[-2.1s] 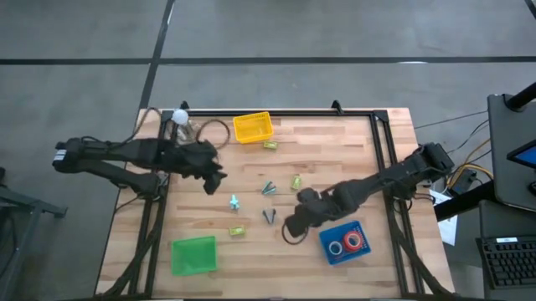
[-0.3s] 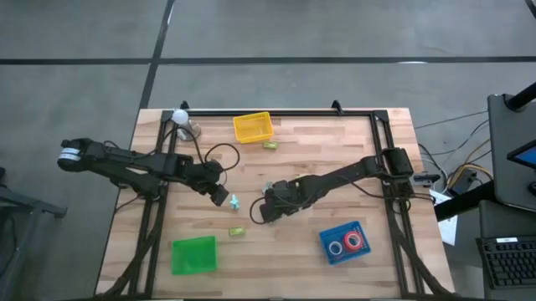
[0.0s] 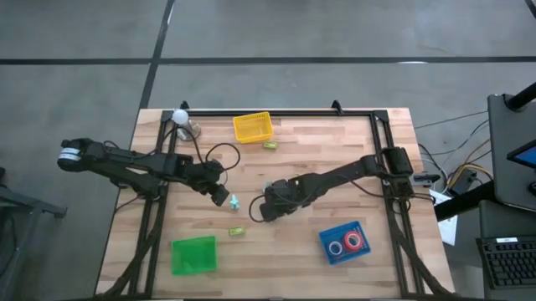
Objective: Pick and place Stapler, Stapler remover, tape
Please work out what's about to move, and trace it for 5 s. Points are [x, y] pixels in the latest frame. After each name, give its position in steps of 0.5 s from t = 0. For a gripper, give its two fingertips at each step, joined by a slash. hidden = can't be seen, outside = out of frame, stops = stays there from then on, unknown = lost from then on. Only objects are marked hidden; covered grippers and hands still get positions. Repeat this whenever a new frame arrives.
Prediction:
grey staple remover: [269, 216] [268, 212] [256, 178] [250, 168] [246, 160] [246, 160] [246, 160] [246, 161] [246, 162] [241, 170] [229, 197]
robot's left gripper: [223, 189]/[228, 194] [228, 191]/[232, 196] [238, 174]/[237, 180] [225, 152]/[221, 159] [231, 150]/[226, 156] [240, 154]/[234, 160] [240, 157]/[236, 161] [239, 158]/[237, 159] [238, 158]/[238, 158] [233, 165]/[233, 165] [223, 194]/[223, 194]
robot's right gripper: [276, 212]/[277, 211] [271, 208]/[271, 208] [264, 176]/[264, 176] [253, 159]/[253, 159] [253, 158]/[253, 158] [252, 158]/[252, 158] [252, 158]/[252, 158] [252, 159]/[252, 159] [252, 161]/[252, 161] [253, 163]/[255, 162] [264, 145]/[268, 141]

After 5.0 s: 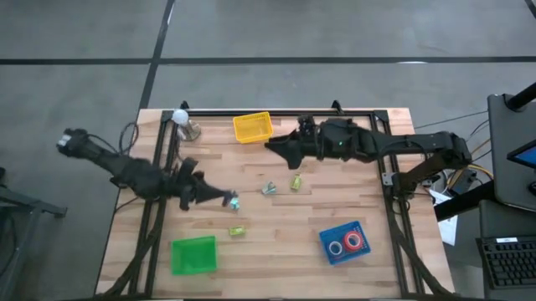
grey staple remover: [229, 197] [214, 234] [205, 255] [193, 254] [184, 254] [186, 255] [188, 254] [193, 255] [199, 255] stops
robot's left gripper: [223, 194]/[223, 194] [204, 233]/[204, 233] [205, 255]/[205, 255] [191, 258]/[191, 258] [183, 253]/[183, 253] [185, 256]/[185, 256] [188, 253]/[188, 254] [187, 252]/[189, 255] [207, 194]/[206, 193] [208, 166]/[206, 168] [212, 174]/[210, 176]
robot's right gripper: [264, 145]/[268, 141] [272, 137]/[276, 131] [270, 142]/[273, 135] [270, 141]/[273, 135] [270, 139]/[273, 133] [270, 138]/[273, 133] [270, 137]/[273, 133] [270, 137]/[273, 133] [281, 162]/[286, 161] [272, 189]/[274, 186] [273, 197]/[273, 191]

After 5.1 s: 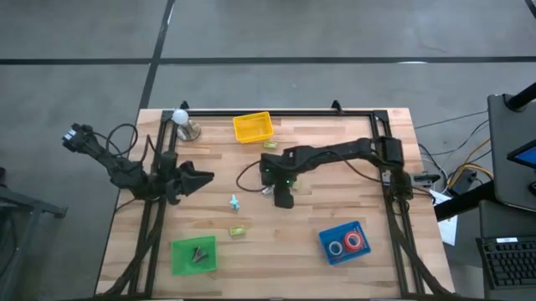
teal staple remover: [269, 189] [269, 189] [269, 189] [269, 189] [269, 189] [252, 196] [229, 204] [224, 199] [227, 208] stops
robot's left gripper: [213, 174]/[211, 177] [213, 178]/[211, 181] [213, 178]/[212, 181] [213, 178]/[212, 181] [213, 177]/[212, 180] [210, 172]/[208, 176] [199, 166]/[196, 172] [183, 172]/[177, 179] [214, 182]/[208, 189] [219, 193]/[212, 200] [213, 193]/[206, 200]
robot's right gripper: [275, 196]/[274, 190] [277, 195]/[277, 191] [273, 192]/[272, 188] [272, 191]/[271, 188] [276, 188]/[276, 188] [263, 205]/[263, 205] [230, 197]/[230, 197] [230, 194]/[230, 194] [236, 206]/[236, 206] stops

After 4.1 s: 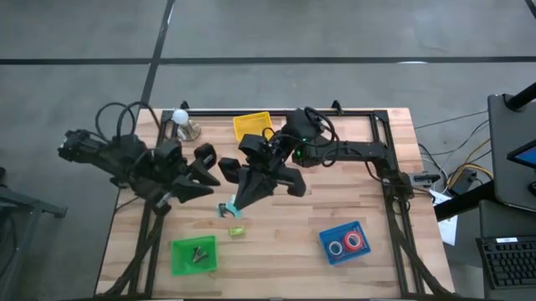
teal staple remover: [228, 210] [227, 209] [227, 208] [225, 207] [220, 204] [221, 205] [220, 205] [219, 205] [216, 203] [211, 196] [209, 191]
robot's left gripper: [217, 184]/[211, 190] [219, 193]/[212, 199] [209, 194]/[201, 201] [205, 195]/[199, 203] [218, 195]/[213, 203] [213, 192]/[207, 200] [214, 193]/[209, 201] [214, 198]/[210, 203] [212, 201]/[212, 202] [202, 193]/[202, 193] [197, 191]/[197, 191]
robot's right gripper: [237, 208]/[237, 208] [238, 209]/[238, 209] [237, 207]/[237, 207] [232, 202]/[231, 202] [229, 202]/[229, 202] [230, 203]/[229, 203] [228, 203]/[228, 203] [227, 202]/[227, 202] [226, 200]/[226, 200] [221, 193]/[217, 191] [223, 195]/[215, 191]

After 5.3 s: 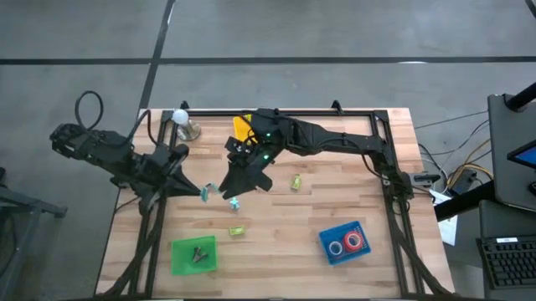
teal staple remover: [209, 191] [198, 215] [190, 236] [189, 249] [189, 252] stops
robot's left gripper: [199, 192]/[199, 192] [193, 202]/[193, 202] [178, 246]/[178, 246] [177, 255]/[177, 255] [179, 252]/[180, 257] [201, 225]/[203, 230] [206, 186]/[206, 191] stops
robot's right gripper: [224, 198]/[220, 192] [243, 203]/[243, 194] [254, 199]/[257, 189] [253, 203]/[256, 194] [242, 201]/[246, 193] [235, 200]/[240, 196] [236, 199]/[242, 199] [232, 201]/[240, 201] [232, 203]/[237, 204] [234, 202]/[234, 202] [226, 196]/[226, 196]

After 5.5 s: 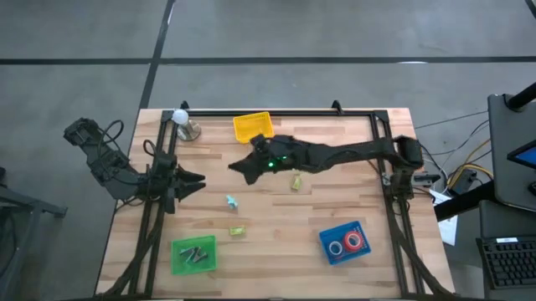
robot's right gripper: [228, 168]/[228, 168] [236, 173]/[236, 173] [231, 198]/[237, 197] [230, 197]/[236, 198] [231, 196]/[236, 197] [232, 198]/[235, 198] [231, 200]/[236, 201] [229, 201]/[233, 202] [230, 203]/[233, 203] stops

